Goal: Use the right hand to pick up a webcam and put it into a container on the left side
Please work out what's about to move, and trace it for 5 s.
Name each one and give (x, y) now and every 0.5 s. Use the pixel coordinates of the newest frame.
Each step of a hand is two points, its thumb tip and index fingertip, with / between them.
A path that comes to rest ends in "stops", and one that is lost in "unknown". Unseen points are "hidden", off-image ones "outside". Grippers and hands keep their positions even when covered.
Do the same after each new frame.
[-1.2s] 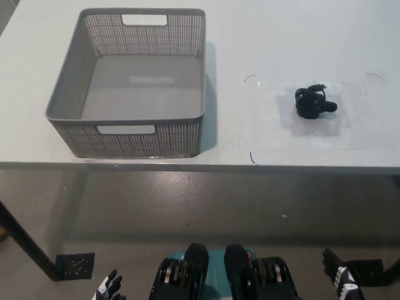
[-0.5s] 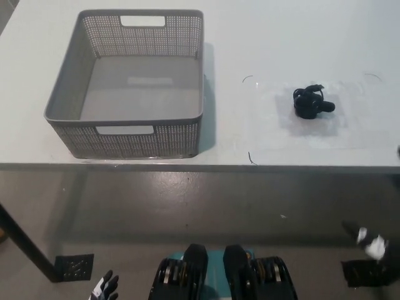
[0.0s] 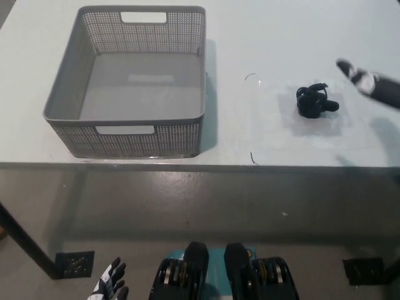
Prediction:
black webcam with coiled cable: (316, 101) (316, 101) (316, 101) (316, 101) (316, 101) (316, 101) (316, 101) (316, 101) (317, 100) (319, 96) (327, 60)
left robot hand: (126, 287)/(119, 258) (132, 277)/(124, 247) (133, 263)/(125, 233) (134, 254)/(125, 223) (129, 249)/(125, 218) (127, 246)/(125, 215) (128, 244)/(126, 213) (127, 244)/(125, 213) (125, 241)/(123, 211) (119, 234)/(121, 204) (115, 231)/(119, 201)
right robot hand: (339, 62)/(399, 0) (314, 9)/(355, 0) (311, 15)/(342, 0) (304, 38)/(330, 1) (293, 59)/(318, 15) (292, 82)/(314, 41) (288, 104)/(309, 66) (283, 117)/(303, 79) (297, 113)/(307, 83) (308, 105)/(311, 85) (314, 66)/(318, 48)

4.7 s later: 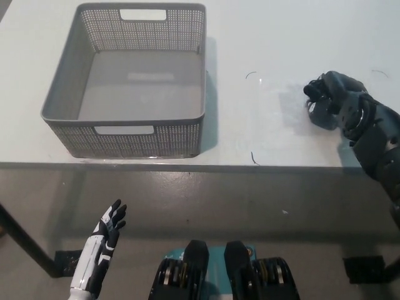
black webcam with coiled cable: (319, 95) (333, 37) hidden hidden (116, 7) (163, 69) (167, 78) (165, 109) (146, 103) stops
left robot hand: (116, 231)/(119, 200) (115, 231)/(119, 201) (114, 235)/(122, 205) (129, 243)/(129, 217) (130, 242)/(129, 217) (135, 244)/(131, 216) (140, 241)/(134, 212) (142, 236)/(135, 206) (140, 230)/(137, 201) (139, 230)/(138, 201) (141, 240)/(136, 211)
right robot hand: (309, 103)/(312, 84) (317, 41)/(323, 25) outside outside (100, 9)/(105, 0) (150, 78)/(154, 54) (155, 87)/(155, 57) (145, 101)/(156, 52) (153, 90)/(165, 43) outside (271, 77)/(306, 9)

